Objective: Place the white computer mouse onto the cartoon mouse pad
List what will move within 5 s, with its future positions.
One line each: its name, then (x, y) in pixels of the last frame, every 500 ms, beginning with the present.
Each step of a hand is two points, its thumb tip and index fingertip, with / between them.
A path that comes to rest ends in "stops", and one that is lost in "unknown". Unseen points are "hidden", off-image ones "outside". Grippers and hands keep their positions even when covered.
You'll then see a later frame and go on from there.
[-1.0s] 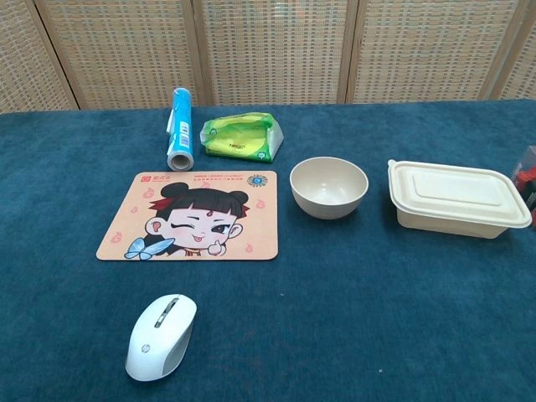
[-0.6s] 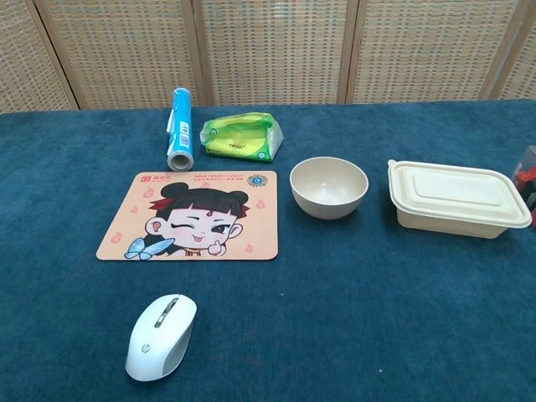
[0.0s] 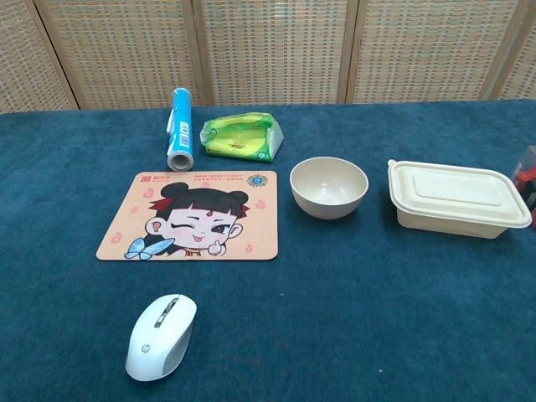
white computer mouse: (161, 338) (161, 338) (161, 338) (161, 338) (161, 338) (161, 338) (161, 338) (161, 338) (157, 339) (153, 329) (154, 291)
five-fingered robot hand: outside outside (0, 255)/(53, 186) (8, 294)/(118, 237) (48, 316)/(178, 267) (92, 324)/(217, 290) (106, 336)/(228, 305) (114, 344)/(220, 322) (122, 346)/(198, 333) (123, 333)/(188, 322) (126, 296)/(186, 284)

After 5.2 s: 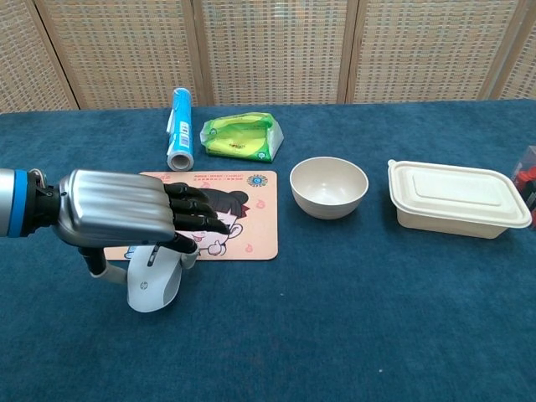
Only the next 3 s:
white computer mouse: (155, 274) (167, 228) (188, 206) (198, 208) stops
five-fingered robot hand: (127, 279)/(186, 266) (144, 236)/(194, 219) (167, 215)/(211, 199) (175, 215)/(225, 194) (163, 208)/(240, 164) (126, 190)/(204, 125) (36, 200)/(116, 110)

